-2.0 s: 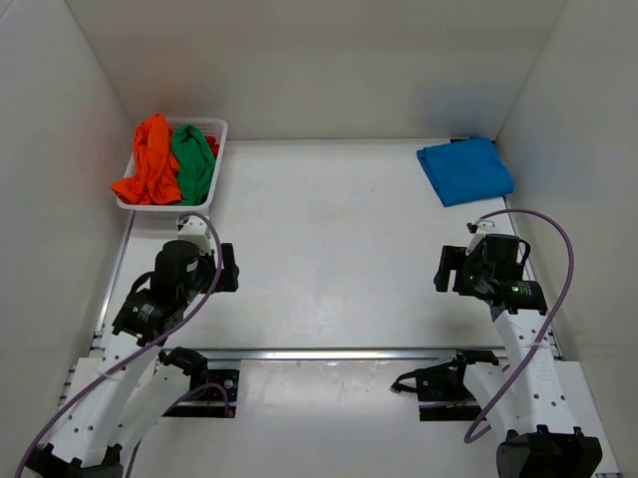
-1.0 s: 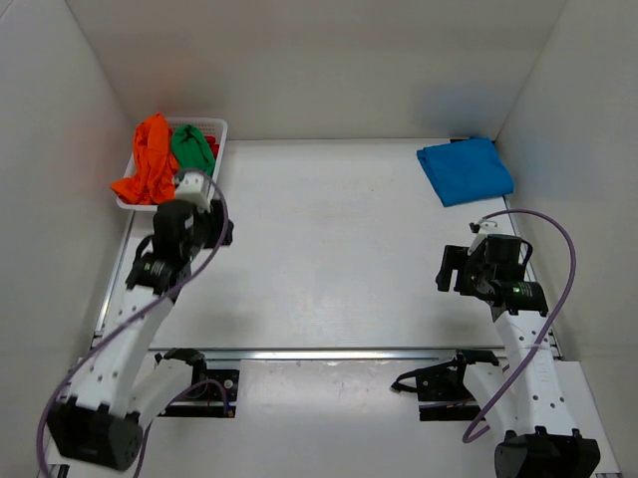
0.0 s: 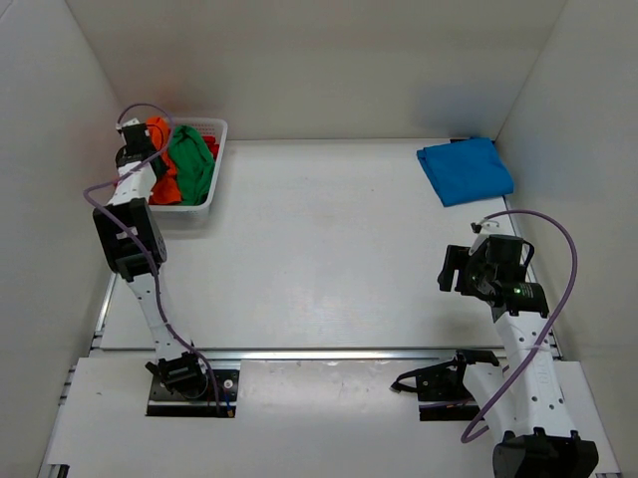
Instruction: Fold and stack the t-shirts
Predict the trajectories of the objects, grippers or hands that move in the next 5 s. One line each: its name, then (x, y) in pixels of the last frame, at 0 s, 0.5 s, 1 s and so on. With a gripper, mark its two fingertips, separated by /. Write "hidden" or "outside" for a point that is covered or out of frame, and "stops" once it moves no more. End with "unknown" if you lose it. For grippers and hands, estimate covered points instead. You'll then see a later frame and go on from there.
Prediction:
orange t-shirt: (152, 166) (138, 132) (253, 149) (281, 266) (285, 267) (287, 267) (287, 266) (307, 233) (309, 217) (329, 232) (356, 221)
robot's left gripper: (155, 168)/(155, 168) (126, 124)/(129, 122) (215, 125)/(220, 124) (258, 264)/(270, 258) (266, 289)/(278, 285) (267, 310)/(283, 304) (275, 298)/(275, 298) (236, 203)/(236, 203) (197, 171)/(197, 171) (217, 150)/(217, 150) (310, 109)/(310, 109)
robot's right gripper: (441, 278)/(465, 280) (442, 277)/(466, 279) (443, 275)/(467, 276) (433, 277)/(459, 276) (361, 283)/(383, 280) (320, 285)/(343, 281) (323, 292)/(323, 292) (421, 213)/(421, 213) (472, 193)/(472, 193) (490, 174)/(490, 174) (489, 143)/(489, 143)

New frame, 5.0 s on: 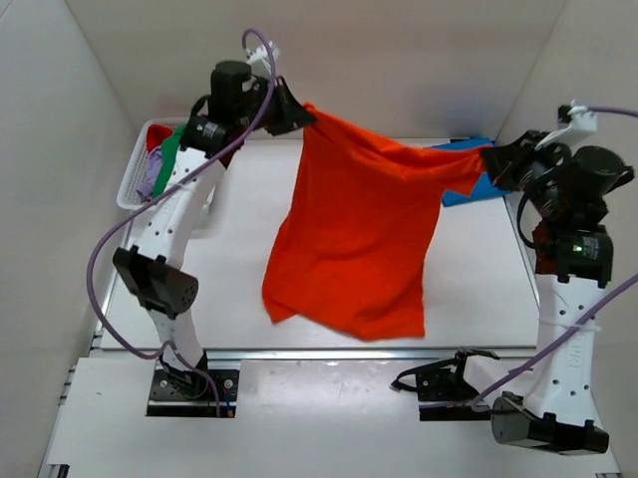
orange t-shirt: (356, 227) (361, 164) (355, 209) (352, 219) (350, 219) (349, 218) (349, 218) (347, 222) (347, 226) (341, 223) (326, 210)
robot's left gripper: (312, 115)/(312, 115) (258, 140)/(261, 140) (252, 222)/(263, 217) (270, 300)/(283, 296) (293, 282)/(304, 276) (304, 282)/(313, 274) (314, 282)/(315, 280) (306, 280)/(306, 280) (290, 286)/(290, 286) (285, 286)/(285, 286) (269, 227)/(269, 227)
robot's right gripper: (485, 149)/(485, 149) (457, 192)/(457, 192) (356, 290)/(356, 290) (314, 303)/(314, 303) (302, 286)/(302, 286) (300, 287)/(300, 287) (303, 281)/(303, 281) (328, 251)/(339, 244) (410, 237)/(432, 243) (420, 246)/(440, 254) (438, 206)/(438, 206)

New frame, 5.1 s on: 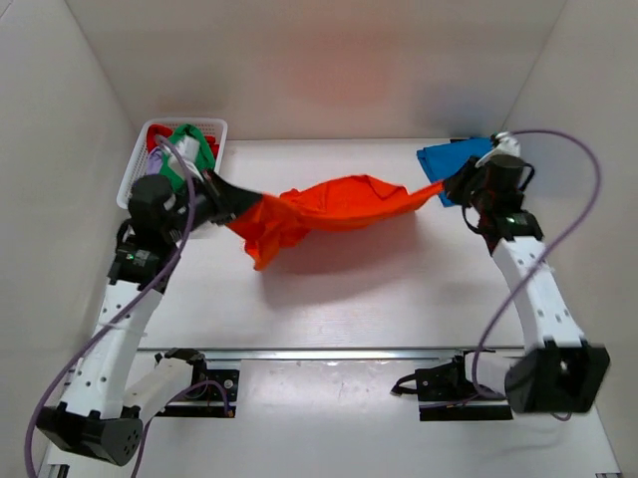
orange t-shirt: (323, 208) (337, 206) (321, 223) (305, 240) (304, 241) (305, 240) (316, 231) stops
robot's left gripper: (260, 195)/(260, 195) (179, 147)/(179, 147) (234, 111)/(234, 111) (249, 131)/(262, 126) (255, 229)/(269, 227) (265, 263)/(278, 262) (275, 233)/(288, 232) (260, 315)/(269, 313) (266, 323)/(277, 319) (266, 310)/(266, 310) (247, 312)/(253, 311)
robot's right gripper: (446, 181)/(446, 181) (534, 153)/(534, 153) (455, 134)/(455, 134) (410, 137)/(429, 141) (389, 231)/(402, 231) (372, 268)/(386, 268) (391, 239)/(407, 241) (388, 237)/(405, 238) (386, 237)/(403, 238) (391, 237)/(407, 237) (401, 237)/(417, 238)

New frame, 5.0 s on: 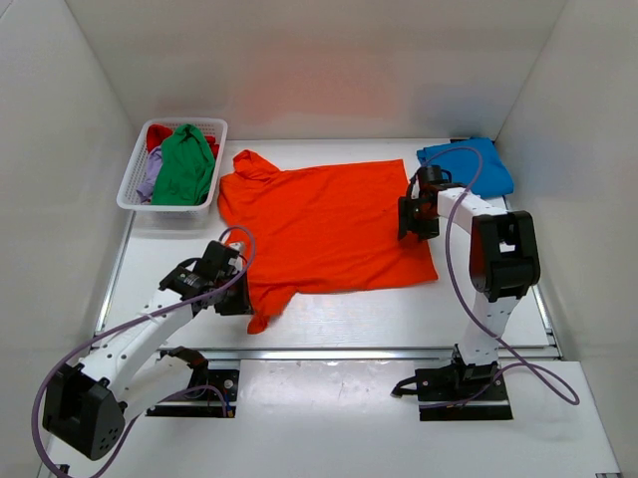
orange t-shirt: (319, 231) (326, 231) (327, 231) (328, 230) (328, 230) (328, 230) (328, 230) (328, 231) (327, 228) (319, 205) (302, 218)
robot's left gripper: (247, 312)/(253, 311) (247, 309)/(256, 308) (256, 281)/(259, 281) (241, 246)/(253, 245) (234, 308)/(251, 309) (244, 311)/(250, 311) (255, 308)/(255, 308) (253, 309)/(253, 309) (253, 309)/(253, 309) (231, 179)/(231, 179) (151, 108)/(151, 108)
robot's right gripper: (402, 237)/(417, 238) (412, 237)/(427, 238) (414, 240)/(430, 240) (415, 241)/(432, 241) (426, 234)/(452, 236) (434, 255)/(460, 261) (432, 266)/(443, 269) (417, 265)/(443, 275) (429, 279)/(433, 281) (434, 208)/(434, 208) (487, 153)/(487, 153)

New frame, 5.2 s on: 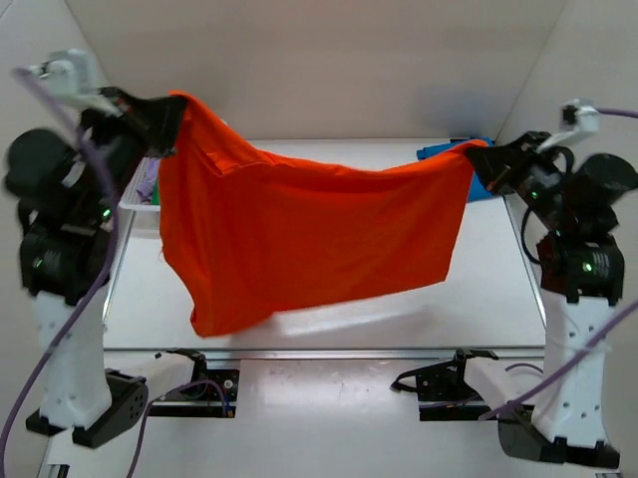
orange t-shirt: (294, 224) (319, 220) (324, 213) (327, 212) (329, 239) (330, 235) (330, 228) (330, 225) (330, 225) (330, 226) (326, 239)
robot's left gripper: (183, 95)/(183, 95) (237, 106)/(237, 106) (208, 101)/(208, 101) (254, 281)/(254, 281) (253, 292)/(253, 292) (252, 260)/(252, 260) (255, 225)/(255, 225) (256, 214)/(256, 214) (248, 197)/(258, 195) (265, 248)/(272, 247) (262, 274)/(265, 274)
robot's right gripper: (467, 148)/(467, 148) (429, 148)/(429, 148) (449, 130)/(449, 130) (419, 257)/(419, 257) (421, 301)/(421, 301) (427, 296)/(427, 296) (429, 271)/(429, 271) (426, 264)/(428, 265) (428, 244)/(440, 249) (407, 253)/(412, 254) (403, 266)/(408, 267)

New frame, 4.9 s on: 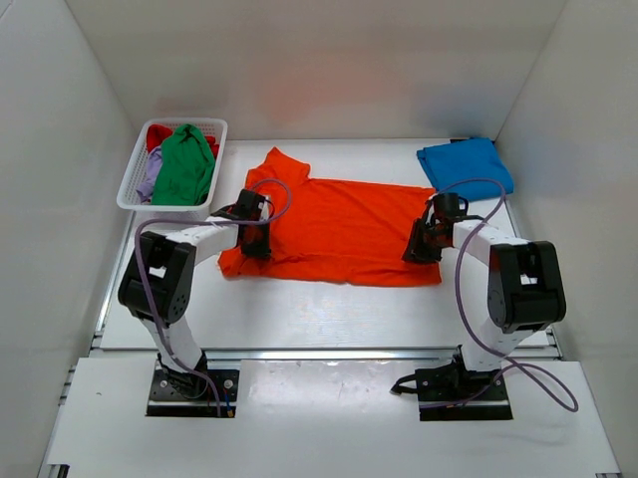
orange t-shirt: (329, 228) (319, 261) (319, 264) (319, 264) (319, 264) (319, 264) (319, 264) (318, 266) (320, 278) stops
robot's left gripper: (266, 257)/(269, 257) (252, 300)/(256, 300) (242, 229)/(259, 229) (239, 192)/(257, 191) (243, 182)/(263, 182) (256, 182)/(256, 182) (256, 176)/(256, 176) (241, 199)/(241, 199) (230, 250)/(230, 250) (226, 264)/(226, 264) (214, 271)/(234, 271)
robot's right gripper: (403, 259)/(408, 261) (405, 287)/(411, 288) (410, 246)/(417, 248) (407, 222)/(415, 225) (401, 212)/(422, 219) (411, 206)/(415, 207) (414, 204)/(414, 204) (424, 211)/(424, 211) (427, 239)/(427, 239) (429, 249)/(429, 249) (426, 256)/(438, 260)

